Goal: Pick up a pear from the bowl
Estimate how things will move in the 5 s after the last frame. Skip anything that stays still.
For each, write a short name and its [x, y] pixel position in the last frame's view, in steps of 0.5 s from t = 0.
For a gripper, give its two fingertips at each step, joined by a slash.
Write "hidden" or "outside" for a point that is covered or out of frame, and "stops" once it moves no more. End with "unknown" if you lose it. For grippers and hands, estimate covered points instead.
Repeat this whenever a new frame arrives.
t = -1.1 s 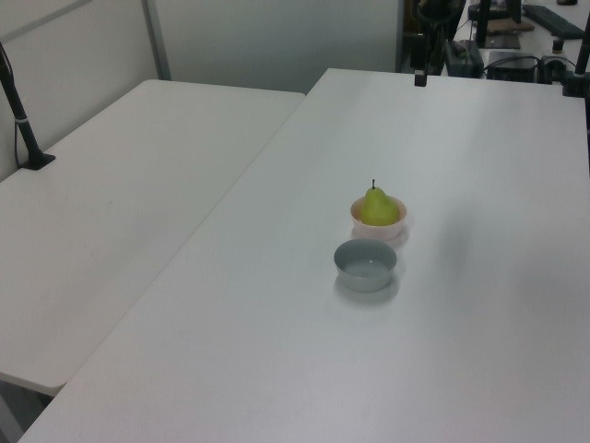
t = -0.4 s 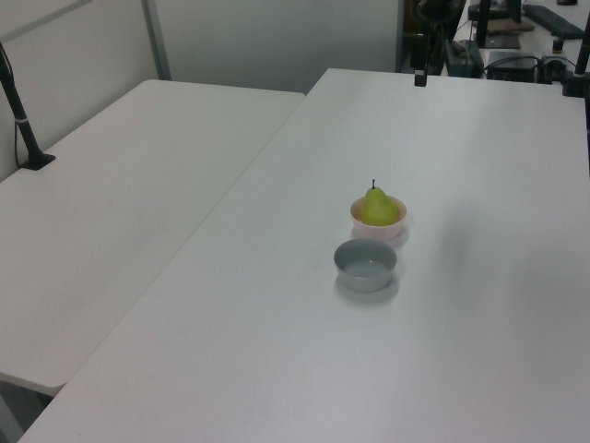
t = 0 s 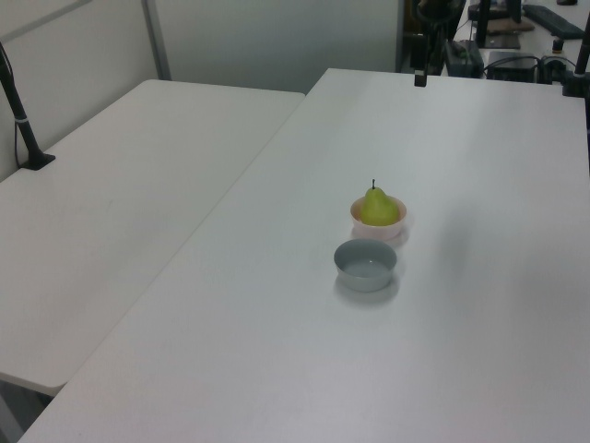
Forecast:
green pear: [379, 209] [379, 209] [379, 209] [379, 209] [379, 209] [379, 209] [378, 209] [377, 209] [373, 200] [379, 164] [396, 126]
gripper: [434, 66]/[420, 86] [429, 78]/[417, 98] [407, 118]/[398, 139] [395, 163]/[389, 186] [387, 187]/[383, 210] [383, 195]/[381, 219] [381, 201]/[379, 224] [381, 204]/[379, 225] [378, 195]/[376, 216] [383, 158]/[380, 178] [398, 118]/[395, 136]

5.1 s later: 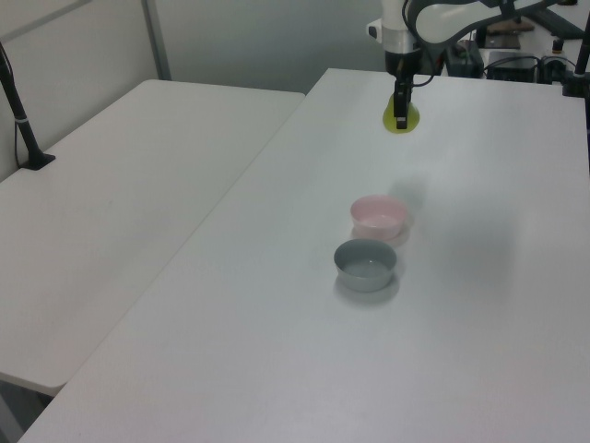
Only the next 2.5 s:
green pear: [401, 114] [404, 125] [401, 145] [399, 153] stops
gripper: [406, 110]/[402, 128] [409, 113]/[405, 130] [406, 142]/[403, 159] [404, 146]/[400, 163] [403, 136]/[398, 157] [411, 100]/[405, 122]

